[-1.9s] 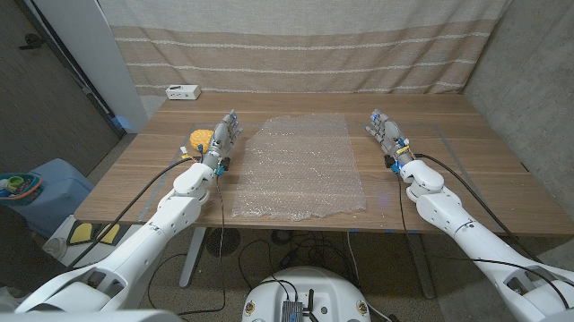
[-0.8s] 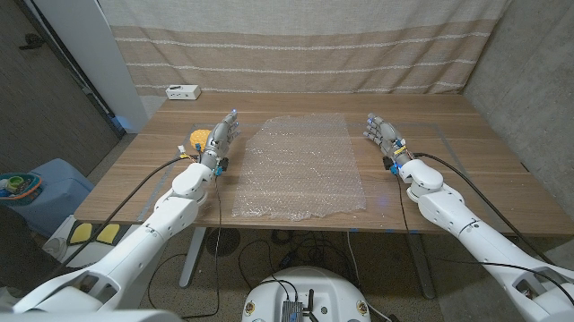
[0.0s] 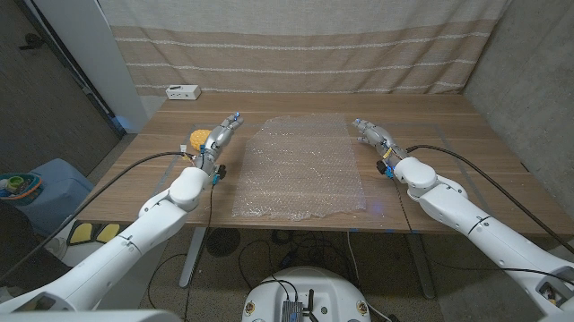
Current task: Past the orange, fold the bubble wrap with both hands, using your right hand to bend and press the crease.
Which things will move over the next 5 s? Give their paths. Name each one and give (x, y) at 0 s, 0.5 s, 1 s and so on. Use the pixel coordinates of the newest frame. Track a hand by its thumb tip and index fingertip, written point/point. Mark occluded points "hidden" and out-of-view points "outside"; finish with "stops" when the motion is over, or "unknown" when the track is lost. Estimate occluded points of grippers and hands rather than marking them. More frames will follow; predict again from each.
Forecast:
left robot hand: (242, 120)/(238, 114) (244, 124)/(238, 115) (245, 131)/(238, 120) (246, 142)/(240, 127) (249, 152)/(244, 134) (248, 165)/(251, 145) (250, 178)/(255, 156) (250, 189)/(256, 165) (249, 195)/(256, 168) (248, 198)/(257, 174) (247, 198)/(253, 174)
right robot hand: (359, 127)/(355, 121) (350, 128)/(349, 121) (342, 136)/(344, 128) (339, 147)/(341, 136) (339, 157)/(342, 144) (340, 169)/(342, 156) (341, 182)/(344, 168) (343, 192)/(347, 175) (350, 201)/(353, 182) (354, 209)/(358, 191) (353, 210)/(352, 193)

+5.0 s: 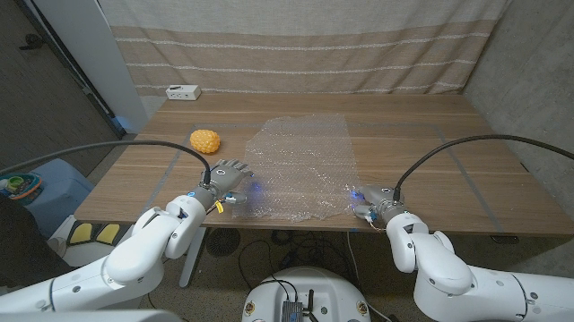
clear bubble wrap sheet: (298, 168) (298, 172) (296, 171) (295, 169) (295, 167) (292, 164) (295, 159) (300, 157) (304, 156) stops
left robot hand: (247, 198)/(253, 174) (245, 199)/(251, 174) (244, 201)/(251, 180) (245, 203)/(250, 188) (247, 206)/(247, 194) (246, 204)/(246, 191) (242, 196)/(245, 186) (243, 190)/(246, 182) (246, 183)/(249, 177) (249, 174)/(254, 166) (251, 165)/(258, 155)
right robot hand: (353, 210)/(352, 193) (347, 204)/(348, 194) (345, 201)/(345, 192) (345, 198)/(344, 189) (346, 194)/(346, 186) (348, 194)/(347, 186) (352, 192)/(352, 185) (359, 187)/(361, 181) (366, 182)/(368, 175) (366, 175)/(368, 165) (366, 168)/(369, 155)

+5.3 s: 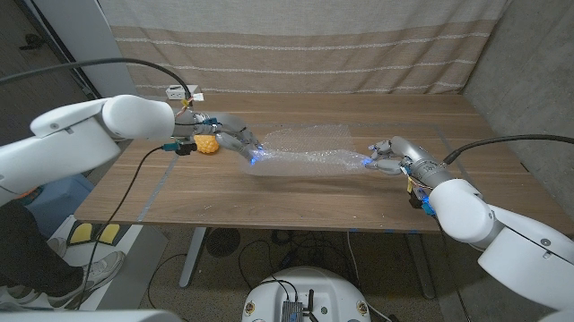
clear bubble wrap sheet: (308, 153) (306, 151) (305, 149) (304, 148) (300, 144) (298, 140) (296, 136) (295, 132) (297, 131) (299, 131) (302, 133)
left robot hand: (253, 160)/(261, 148) (253, 153)/(261, 142) (252, 146)/(259, 136) (248, 140)/(254, 131) (248, 131)/(253, 122) (246, 125)/(251, 116) (245, 118)/(249, 110) (244, 112)/(249, 104) (247, 110)/(251, 102) (251, 111)/(255, 103) (252, 112)/(257, 104)
right robot hand: (366, 164)/(370, 148) (365, 155)/(368, 140) (365, 145)/(368, 130) (368, 133)/(370, 119) (363, 123)/(365, 109) (358, 116)/(360, 103) (353, 109)/(355, 97) (348, 103)/(350, 91) stops

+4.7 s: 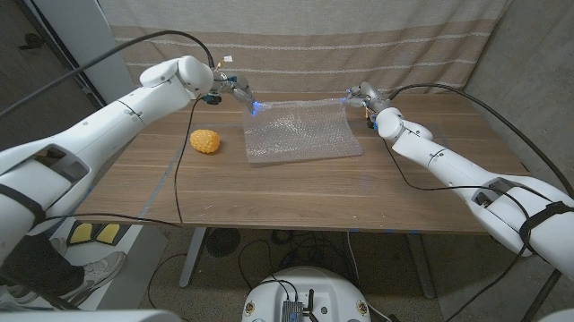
left robot hand: (253, 112)/(257, 104) (252, 112)/(258, 104) (251, 112)/(257, 102) (250, 110)/(256, 96) (261, 112)/(265, 99) (271, 121)/(278, 112) (276, 133)/(284, 125) (278, 143)/(285, 136) (278, 150)/(285, 144) (276, 153)/(283, 153) (274, 157)/(281, 159)
right robot hand: (344, 102)/(347, 90) (345, 105)/(348, 95) (346, 107)/(349, 98) (347, 106)/(350, 99) (346, 108)/(348, 102) (340, 118)/(340, 113) (331, 131)/(334, 125) (324, 143)/(328, 136) (320, 151)/(324, 144) (321, 157)/(324, 150) (322, 162)/(324, 153)

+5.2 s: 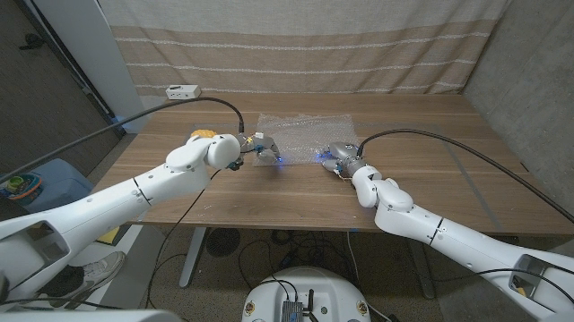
left robot hand: (274, 159)/(280, 160) (273, 151)/(281, 144) (280, 141)/(283, 130) (283, 140)/(285, 127) (286, 138)/(288, 123) (286, 141)/(288, 130) (286, 144)/(288, 136) (287, 143)/(287, 138) (289, 143)/(289, 139) (290, 145)/(288, 141) (291, 148)/(288, 143)
right robot hand: (322, 164)/(324, 154) (322, 160)/(325, 148) (320, 145)/(320, 130) (329, 153)/(329, 133) (338, 161)/(338, 137) (340, 161)/(340, 141) (341, 160)/(342, 144) (339, 157)/(340, 147) (335, 151)/(334, 141) (333, 144)/(330, 131) (330, 137)/(326, 121)

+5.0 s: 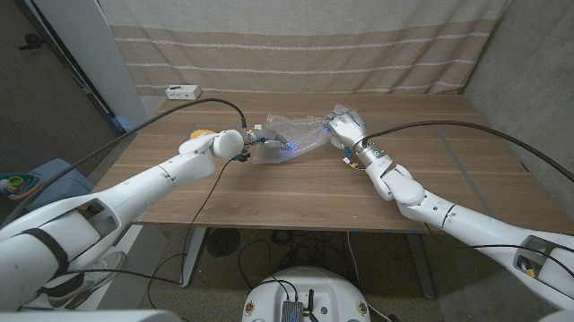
clear bubble wrap sheet: (304, 135) (300, 132) (291, 129) (286, 128) (280, 127) (277, 127) (276, 128) (277, 128) (282, 131) (286, 135) (287, 137)
left robot hand: (291, 148)/(288, 143) (291, 148)/(289, 143) (289, 148)/(287, 143) (285, 147)/(283, 141) (281, 145)/(279, 139) (278, 145)/(276, 138) (276, 145)/(274, 138) (276, 145)/(274, 138) (280, 146)/(277, 140) (284, 147)/(280, 141) (285, 147)/(281, 141)
right robot hand: (330, 137)/(326, 121) (324, 131)/(317, 112) (311, 128)/(302, 108) (299, 130)/(288, 111) (287, 132)/(275, 113) (280, 132)/(269, 112) (275, 131)/(265, 110) (272, 122)/(274, 92) (274, 116)/(290, 93) (281, 118)/(302, 107) (285, 122)/(309, 115)

